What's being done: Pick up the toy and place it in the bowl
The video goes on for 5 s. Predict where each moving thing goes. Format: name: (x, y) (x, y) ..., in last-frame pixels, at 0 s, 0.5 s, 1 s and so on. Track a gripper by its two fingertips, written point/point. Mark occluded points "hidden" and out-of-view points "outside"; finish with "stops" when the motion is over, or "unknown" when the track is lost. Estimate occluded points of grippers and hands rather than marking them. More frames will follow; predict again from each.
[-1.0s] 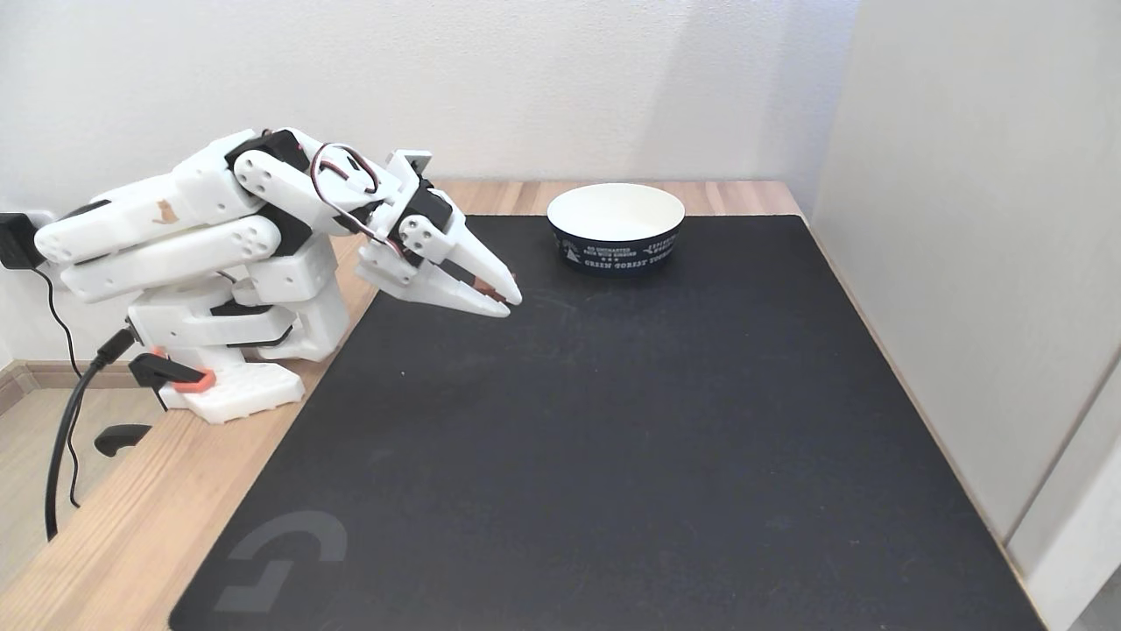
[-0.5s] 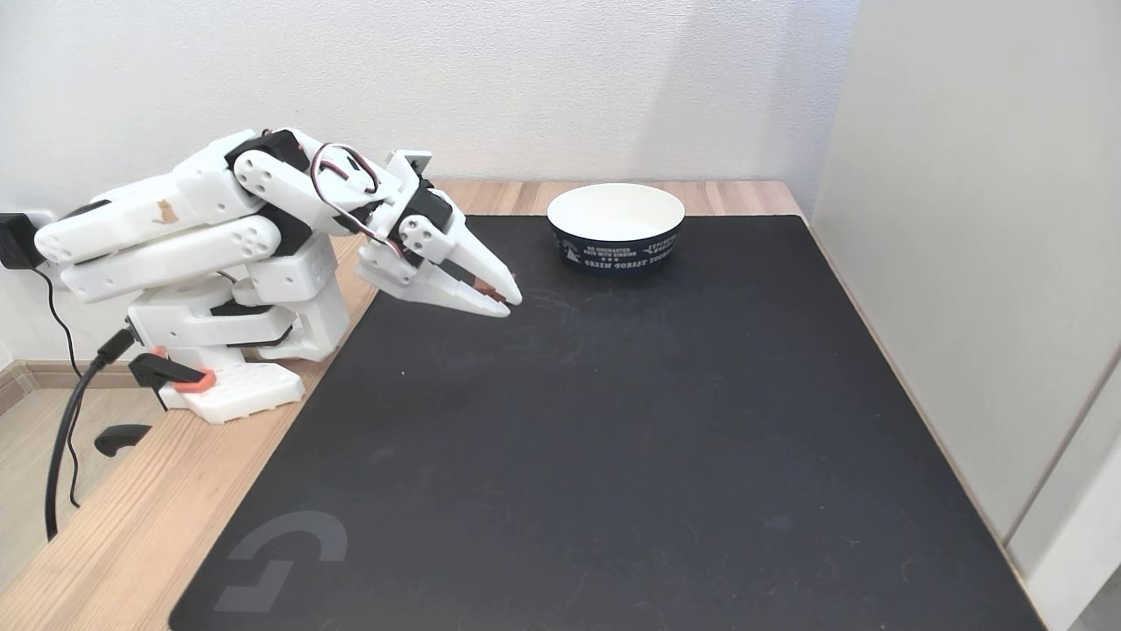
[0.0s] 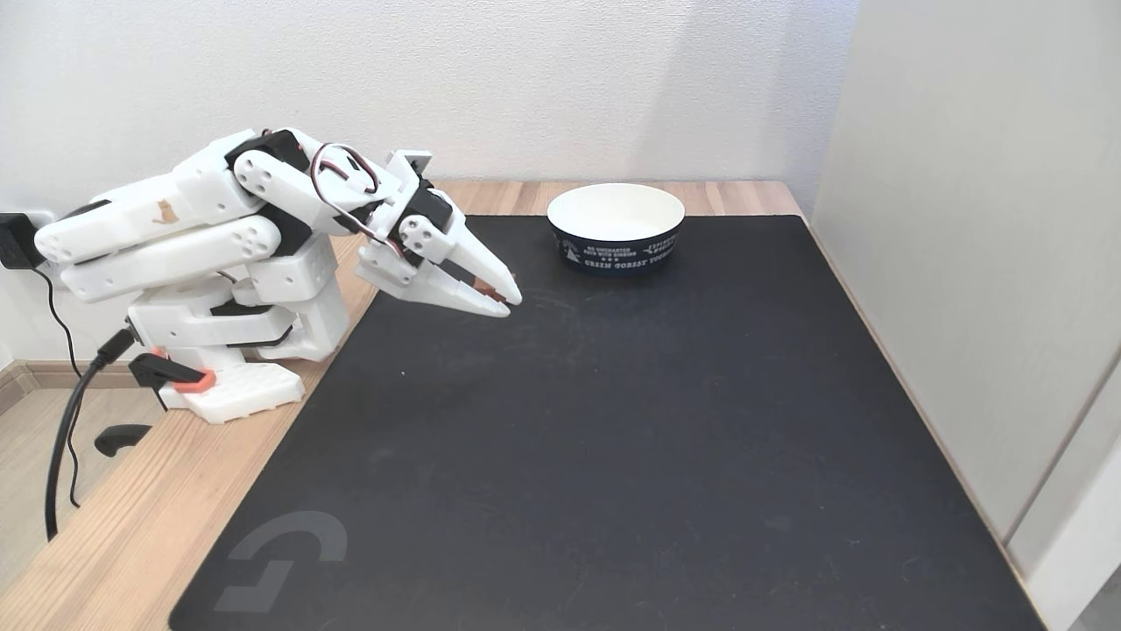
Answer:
small brown toy block: (494, 287) (494, 287) (494, 287) (494, 287) (494, 287) (494, 287) (494, 287) (494, 287) (498, 274) (508, 241) (574, 175)
gripper: (508, 311)/(508, 310) (508, 311)/(508, 310) (510, 312)/(547, 268) (493, 318)/(541, 285) (468, 238)/(531, 232) (447, 272)/(509, 279) (452, 292)/(514, 301) (457, 305)/(518, 315) (470, 301)/(491, 304) (482, 275)/(495, 275) (556, 164)/(569, 159)

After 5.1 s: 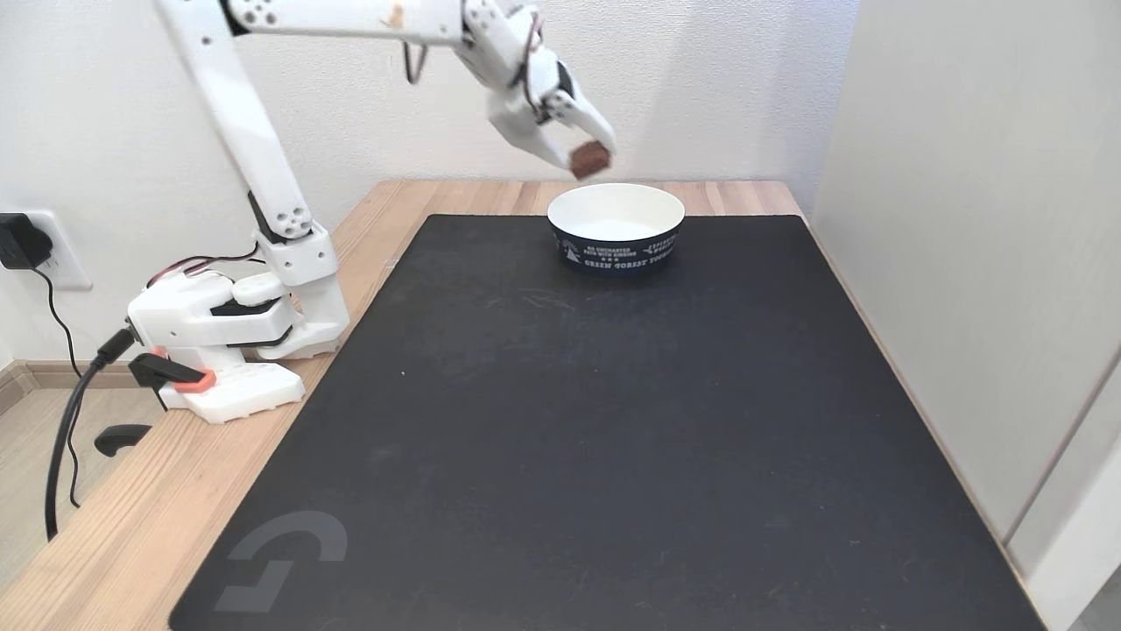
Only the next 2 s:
small brown toy block: (590, 160) (622, 204) (648, 226) stops
gripper: (579, 166)/(591, 160) (598, 197)/(629, 183) (589, 123)/(593, 119) (525, 294)/(527, 290) (509, 308)/(512, 304)

